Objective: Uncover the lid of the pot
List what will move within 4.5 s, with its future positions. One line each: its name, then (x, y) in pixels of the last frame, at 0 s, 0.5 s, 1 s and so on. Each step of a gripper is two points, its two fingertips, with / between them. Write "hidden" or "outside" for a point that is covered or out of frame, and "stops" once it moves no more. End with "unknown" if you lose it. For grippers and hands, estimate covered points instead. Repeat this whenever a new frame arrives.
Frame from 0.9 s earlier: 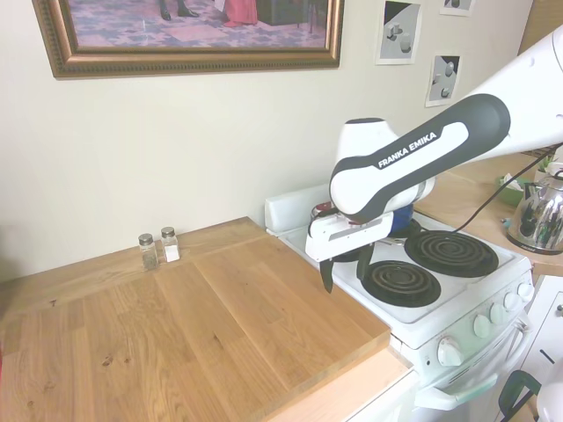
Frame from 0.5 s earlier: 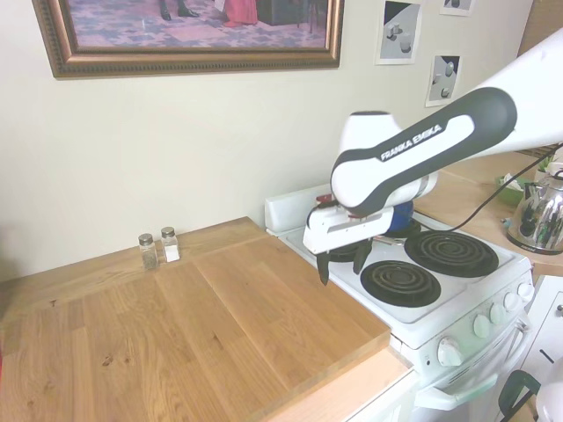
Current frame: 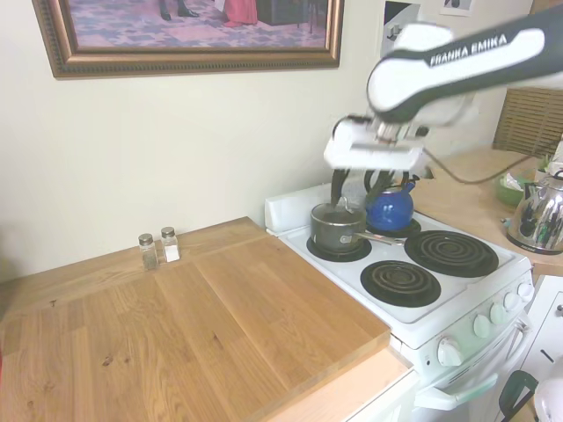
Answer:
glass pot lid: (339, 213) (339, 213) (339, 213) (339, 213) (339, 211) (338, 206) (305, 234) (280, 259) (272, 268) (270, 268)
robot gripper: (333, 207)/(364, 207) (340, 196)/(367, 193) (337, 200)/(357, 197) (335, 205)/(348, 202) (338, 204)/(344, 203) (339, 198)/(343, 197) (306, 225)/(311, 223) (281, 251)/(286, 248) (273, 260)/(278, 258) (270, 259)/(276, 258)

